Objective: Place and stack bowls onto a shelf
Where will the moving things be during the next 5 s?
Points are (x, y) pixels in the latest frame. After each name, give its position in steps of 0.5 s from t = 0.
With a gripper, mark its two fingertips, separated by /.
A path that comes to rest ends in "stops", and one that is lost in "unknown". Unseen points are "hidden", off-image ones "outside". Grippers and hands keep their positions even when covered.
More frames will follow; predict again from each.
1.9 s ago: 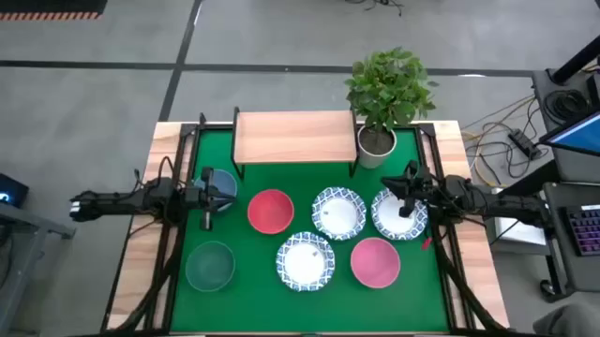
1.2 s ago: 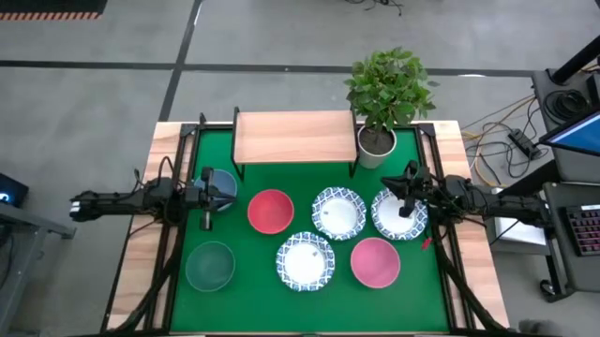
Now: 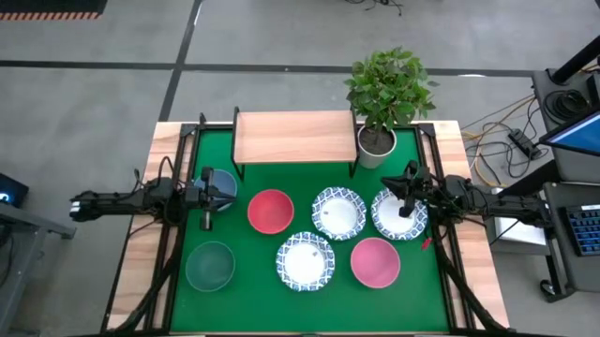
robot's left gripper: (236, 199)/(236, 199) (236, 199)/(236, 199) (234, 197)/(234, 197) (230, 190)/(230, 190) (236, 190)/(236, 190) (238, 184)/(238, 184) (237, 188)/(237, 188) (238, 195)/(238, 195) stops
robot's right gripper: (377, 182)/(377, 182) (377, 182)/(377, 182) (377, 182)/(377, 181) (381, 182)/(381, 181) (376, 178)/(376, 177) (341, 176)/(341, 175) (314, 192)/(314, 191) (300, 205)/(300, 205) (290, 212)/(290, 211) (279, 220)/(279, 212) (268, 236)/(267, 225)

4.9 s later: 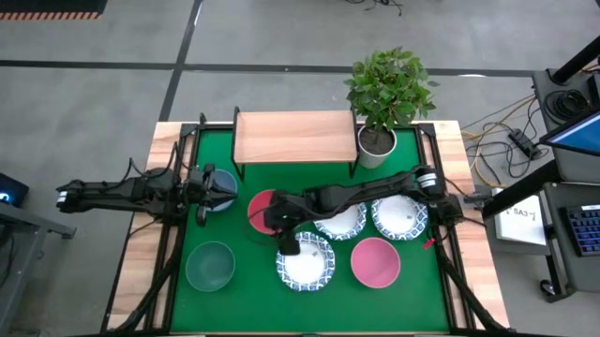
red bowl: (271, 212) (271, 212) (271, 212) (271, 212) (270, 211) (267, 181) (266, 155) (265, 142) (265, 130) (264, 125) (264, 125)
robot's right gripper: (269, 235)/(268, 225) (263, 235)/(263, 234) (274, 241)/(272, 228) (272, 244)/(270, 231) (272, 237)/(272, 237) (272, 212)/(272, 212) (268, 152)/(268, 152) (266, 145)/(267, 141) (266, 151)/(266, 142) (285, 196)/(282, 188) (301, 220)/(298, 212)

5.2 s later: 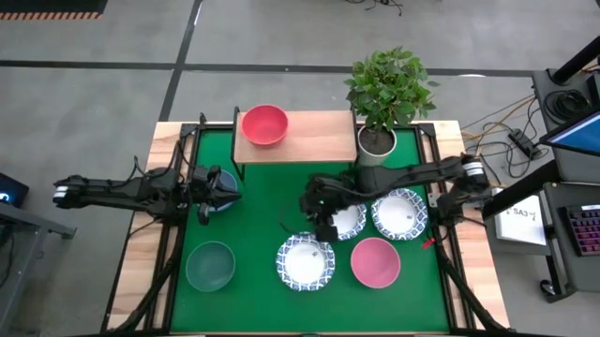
blue-patterned white plate: (338, 213) (338, 213) (338, 213) (332, 212) (325, 212) (319, 211) (295, 202) (307, 157) (320, 137) (328, 135) (326, 127)
robot's right gripper: (306, 220)/(305, 211) (325, 231)/(325, 223) (338, 241)/(338, 240) (338, 248)/(338, 235) (338, 237)/(338, 237) (325, 231)/(325, 230) (307, 223)/(307, 223) (313, 183)/(313, 182) (320, 163)/(320, 163) (326, 160)/(326, 160) (323, 152)/(324, 150)

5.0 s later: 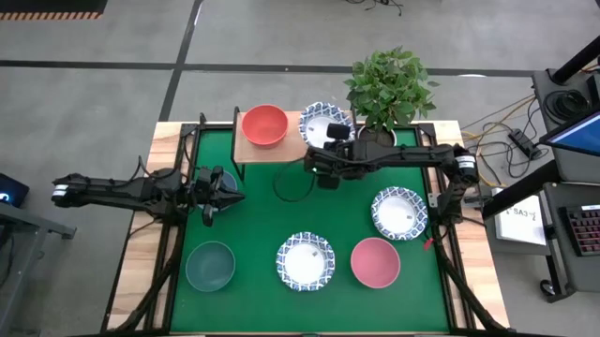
blue bowl: (216, 190) (216, 190) (216, 190) (216, 190) (216, 190) (216, 190) (215, 191) (218, 196) (238, 185) (258, 148) (257, 117)
robot's left gripper: (245, 197)/(245, 197) (245, 197)/(245, 197) (246, 208)/(246, 208) (246, 215)/(246, 215) (223, 206)/(223, 206) (225, 201)/(231, 205) (227, 203)/(231, 206) (230, 212)/(230, 212) (242, 223)/(242, 223) (258, 169)/(258, 169) (260, 143)/(260, 143)
robot's right gripper: (323, 152)/(324, 150) (319, 152)/(321, 144) (319, 171)/(321, 162) (324, 204)/(324, 197) (336, 200)/(337, 195) (343, 198)/(343, 194) stops

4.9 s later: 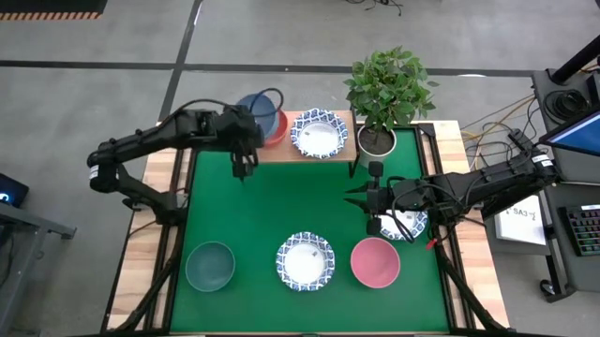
blue bowl: (256, 117) (262, 115) (263, 119) stops
robot's left gripper: (258, 144)/(258, 144) (264, 140)/(264, 140) (265, 137)/(265, 139) (266, 133)/(267, 139) (255, 128)/(257, 135) (256, 123)/(257, 123) (271, 123)/(271, 123) (279, 122)/(279, 122) (278, 133)/(278, 133) (276, 141)/(276, 141) (267, 213)/(267, 213)

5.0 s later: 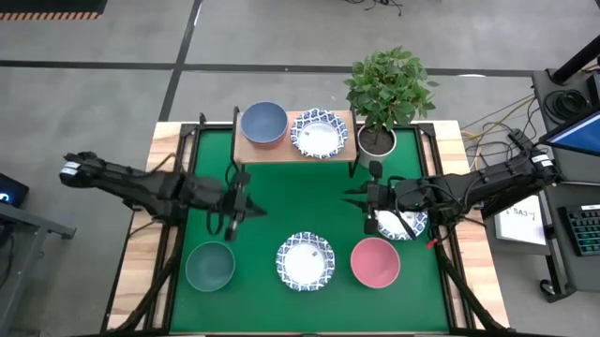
blue-patterned white plate: (306, 261) (306, 261) (306, 261) (306, 261) (306, 261) (299, 255) (298, 233) (308, 185) (318, 137) stops
robot's left gripper: (267, 213)/(267, 213) (252, 235)/(252, 235) (244, 232)/(244, 232) stops
robot's right gripper: (340, 198)/(341, 194) (317, 211)/(318, 207) (307, 222)/(307, 217) (300, 235)/(300, 223) (302, 241)/(302, 233) (301, 238)/(301, 238) (289, 199)/(289, 199) (324, 124)/(324, 124) (337, 109)/(337, 109) (334, 111)/(335, 110) (330, 111)/(336, 106)

